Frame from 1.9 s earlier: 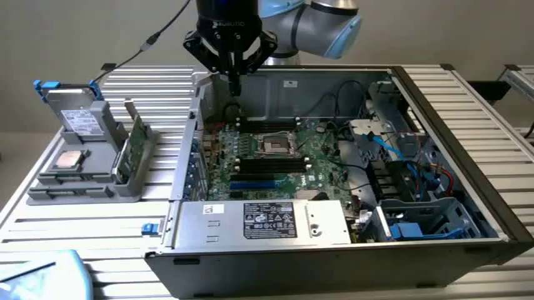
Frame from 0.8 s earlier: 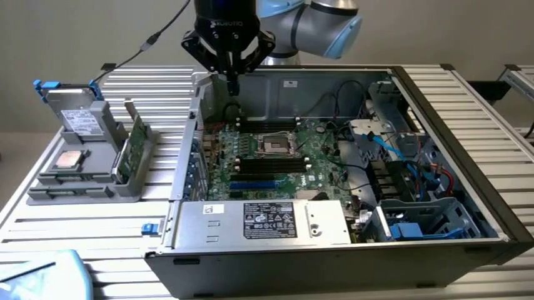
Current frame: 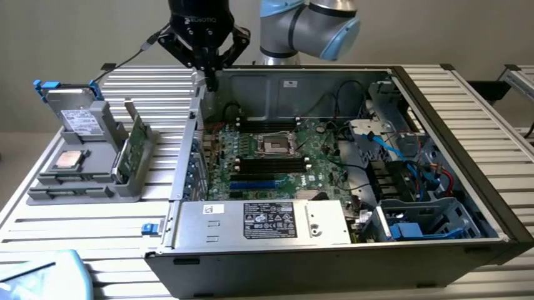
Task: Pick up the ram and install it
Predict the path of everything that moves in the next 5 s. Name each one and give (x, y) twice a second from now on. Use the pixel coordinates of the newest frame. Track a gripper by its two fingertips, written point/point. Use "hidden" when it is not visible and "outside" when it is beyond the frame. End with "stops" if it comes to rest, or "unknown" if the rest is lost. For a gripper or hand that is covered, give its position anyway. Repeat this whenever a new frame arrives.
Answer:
gripper: (213, 87)/(213, 87) (203, 86)/(203, 86) (190, 84)/(190, 84) (177, 83)/(177, 83) (163, 82)/(163, 82) (150, 82)/(150, 82) (137, 82)/(136, 82) (123, 82)/(122, 82) (109, 83)/(109, 83) (96, 84)/(95, 83) (83, 84)/(82, 84)

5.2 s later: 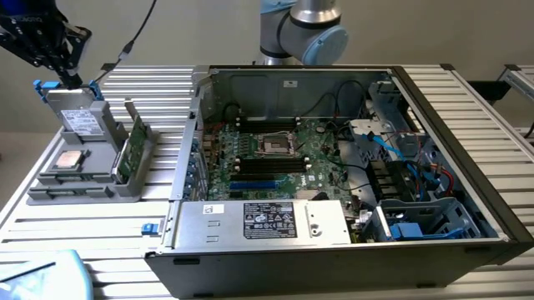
gripper: (77, 85)/(77, 85) (64, 86)/(63, 86) (53, 87)/(53, 87) (45, 88)/(45, 88) (39, 91)/(39, 91) (34, 96)/(34, 96) (30, 98)/(30, 98) stops

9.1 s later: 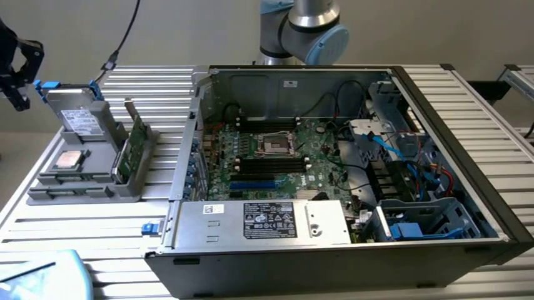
gripper: (24, 104)/(23, 104) (24, 106)/(23, 106) (24, 109)/(24, 109) (24, 111)/(24, 111) (25, 113)/(25, 114) (26, 116)/(26, 116) (28, 118)/(27, 118) (29, 119)/(29, 119) (30, 121)/(30, 121) (32, 122)/(32, 123) (34, 124)/(34, 124)

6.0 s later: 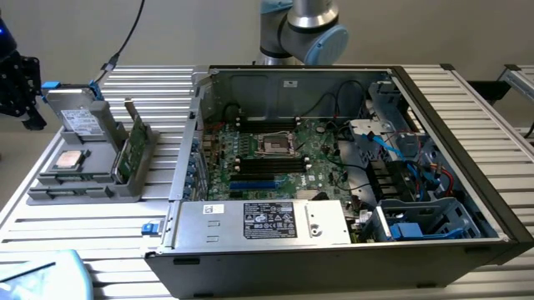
gripper: (37, 126)/(37, 126) (38, 124)/(36, 128) (41, 125)/(36, 131) (42, 124)/(34, 133) (44, 127)/(35, 139) (46, 131)/(37, 143) (48, 136)/(40, 148) (50, 140)/(43, 152) (52, 144)/(45, 157) (54, 149)/(48, 161) (56, 154)/(50, 166)

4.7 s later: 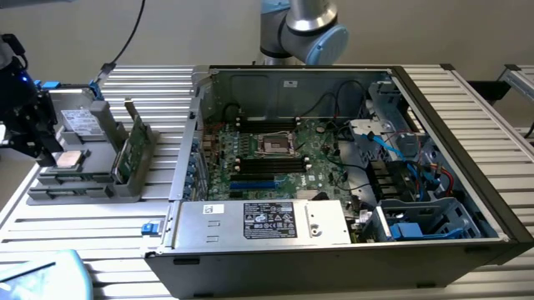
gripper: (55, 151)/(48, 163) (57, 156)/(50, 168) (58, 160)/(52, 173) (61, 164)/(55, 177) (64, 168)/(58, 180) (66, 171)/(61, 183) (69, 174)/(64, 186) (71, 179)/(65, 191) (75, 182)/(70, 195) (77, 184)/(73, 196) (79, 185)/(74, 198)

